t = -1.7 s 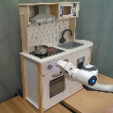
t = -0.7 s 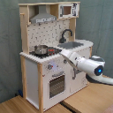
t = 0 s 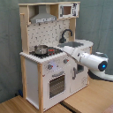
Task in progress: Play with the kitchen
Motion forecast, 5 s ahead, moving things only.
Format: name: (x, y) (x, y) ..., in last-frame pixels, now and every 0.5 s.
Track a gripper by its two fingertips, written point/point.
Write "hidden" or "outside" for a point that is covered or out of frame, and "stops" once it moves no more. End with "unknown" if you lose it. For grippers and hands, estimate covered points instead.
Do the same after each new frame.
gripper: (62, 50)/(67, 54) (65, 46)/(70, 50) (67, 41)/(73, 44) (69, 36)/(76, 39) (71, 33)/(77, 35) (72, 30)/(78, 31) (72, 27)/(79, 27) (70, 26)/(77, 25) (67, 25)/(74, 23) (65, 22)/(73, 20) (65, 18)/(72, 17)

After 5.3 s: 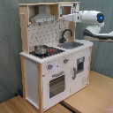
white toy microwave door: (68, 11) (68, 11) (68, 11) (68, 11) (68, 11) (69, 11) (69, 11) (70, 11) (71, 11) (72, 11) (73, 11)
gripper: (66, 16)/(73, 14) (65, 13)/(72, 12) (64, 14)/(70, 13) (62, 14)/(68, 13) (59, 13)/(66, 13) (60, 13)/(62, 13) (64, 13)/(64, 13) (66, 13)/(66, 13) (68, 13)/(68, 13) (70, 12)/(70, 12) (68, 11)/(74, 12)

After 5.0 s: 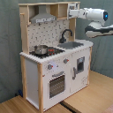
gripper: (68, 11)/(74, 12) (71, 8)/(76, 8) outside outside outside outside outside outside outside outside outside

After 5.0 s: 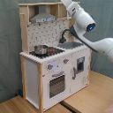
gripper: outside outside/(63, 1) outside/(62, 3) outside/(61, 5) outside/(60, 7) (56, 0)/(58, 10) (55, 3)/(58, 13) (56, 4)/(57, 15) (57, 5)/(58, 16) (58, 4)/(59, 15) (59, 10)/(59, 10)

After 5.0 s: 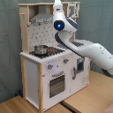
white toy microwave door: (73, 11) (73, 11) (73, 11) (74, 11) (77, 11) (80, 11) (83, 11) (84, 11) (85, 11) (86, 11) (87, 11)
gripper: (59, 10)/(59, 10) (60, 10)/(60, 10) (64, 10)/(64, 10) (71, 10)/(71, 10) (76, 10)/(76, 10) (80, 12)/(80, 12) (84, 13)/(84, 13) (86, 14)/(86, 14) (87, 14)/(87, 14) (88, 14)/(88, 14) (87, 13)/(87, 14)

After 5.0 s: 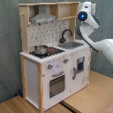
gripper: (87, 13)/(87, 14) (84, 8)/(82, 18) (75, 8)/(74, 18) (66, 9)/(66, 19) (60, 9)/(62, 20) (56, 14)/(59, 23) (51, 20)/(56, 28) (51, 24)/(56, 31) (52, 27)/(57, 33) (54, 31)/(59, 36) (56, 35)/(61, 40)

